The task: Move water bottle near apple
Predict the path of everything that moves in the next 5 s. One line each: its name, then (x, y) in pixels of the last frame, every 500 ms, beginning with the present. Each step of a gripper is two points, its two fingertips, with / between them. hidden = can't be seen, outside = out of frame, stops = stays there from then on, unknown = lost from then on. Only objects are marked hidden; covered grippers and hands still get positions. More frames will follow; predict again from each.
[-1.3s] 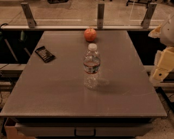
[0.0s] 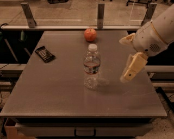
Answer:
clear plastic water bottle: (92, 67) (92, 67) (92, 67) (88, 70) (86, 70) (94, 61) (98, 53) (102, 45) (106, 34) (111, 24) (110, 19)
robot gripper with yellow fingers: (123, 81)/(120, 42) (111, 82)/(110, 46) (98, 87)/(97, 50) (84, 84)/(88, 57) (79, 76)/(85, 59) (87, 67)/(94, 50) (91, 59)/(98, 41) (95, 51)/(103, 33) (98, 40)/(107, 24) (104, 28)/(112, 15) (104, 22)/(112, 12)

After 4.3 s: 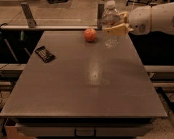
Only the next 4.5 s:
clear plastic water bottle: (111, 25) (110, 21) (107, 21) (107, 24) (106, 26) (105, 27) stops
robot gripper with yellow fingers: (104, 30)/(113, 17) (104, 24)/(112, 13) (100, 23)/(109, 15) (100, 25)/(108, 18) (99, 27)/(107, 20) (99, 28)/(108, 22) (100, 31)/(110, 21) (100, 34)/(113, 21) (114, 34)/(133, 13) (127, 32)/(151, 5)

